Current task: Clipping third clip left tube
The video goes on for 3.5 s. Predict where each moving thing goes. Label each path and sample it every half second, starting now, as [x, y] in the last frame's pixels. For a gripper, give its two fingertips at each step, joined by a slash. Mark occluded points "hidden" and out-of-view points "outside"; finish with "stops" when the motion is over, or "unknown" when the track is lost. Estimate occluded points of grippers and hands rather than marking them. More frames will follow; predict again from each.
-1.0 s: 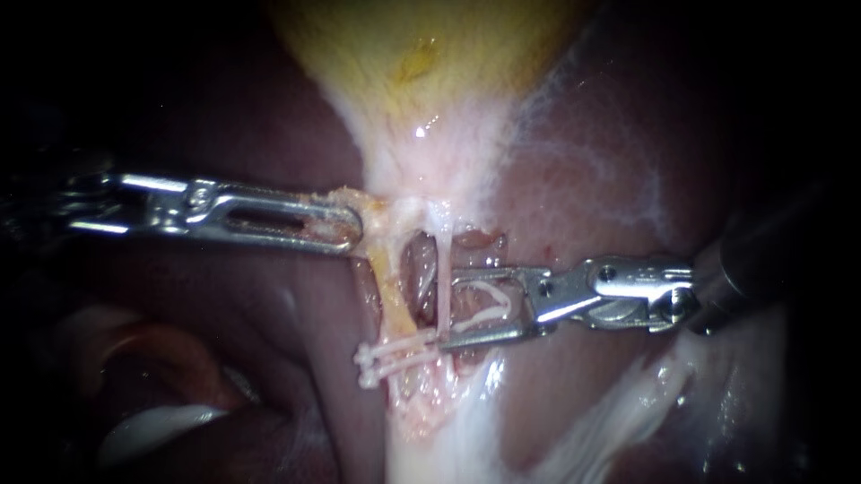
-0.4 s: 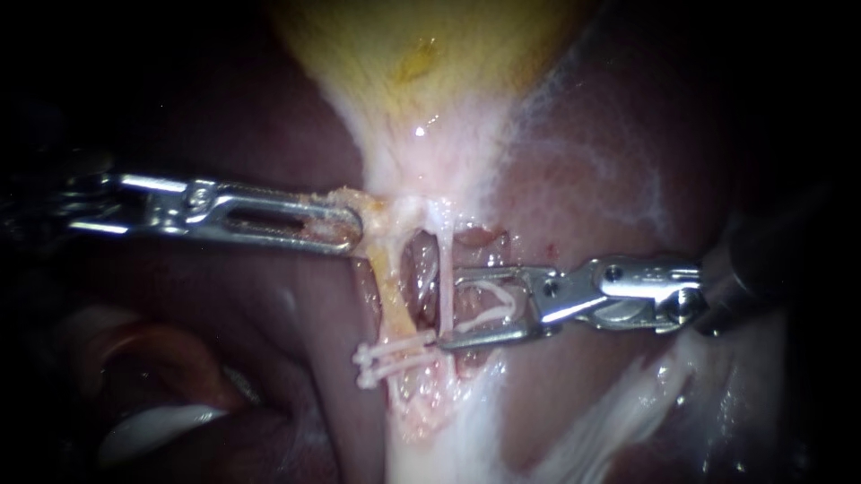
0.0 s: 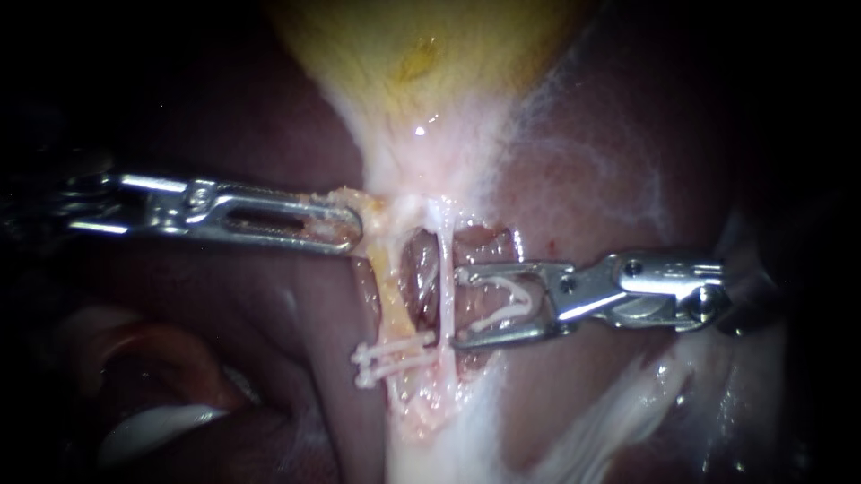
white surgical clip: [496, 300] [500, 299] [468, 300] [433, 301] [385, 306] [378, 299] [374, 292] [371, 286]
right gripper: [459, 272]/[455, 343] [458, 269]/[456, 344] [425, 273]/[421, 344] [394, 274]/[387, 345] [342, 277]/[338, 348] [333, 278]/[330, 329] [326, 279]/[325, 309] [321, 280]/[321, 296]

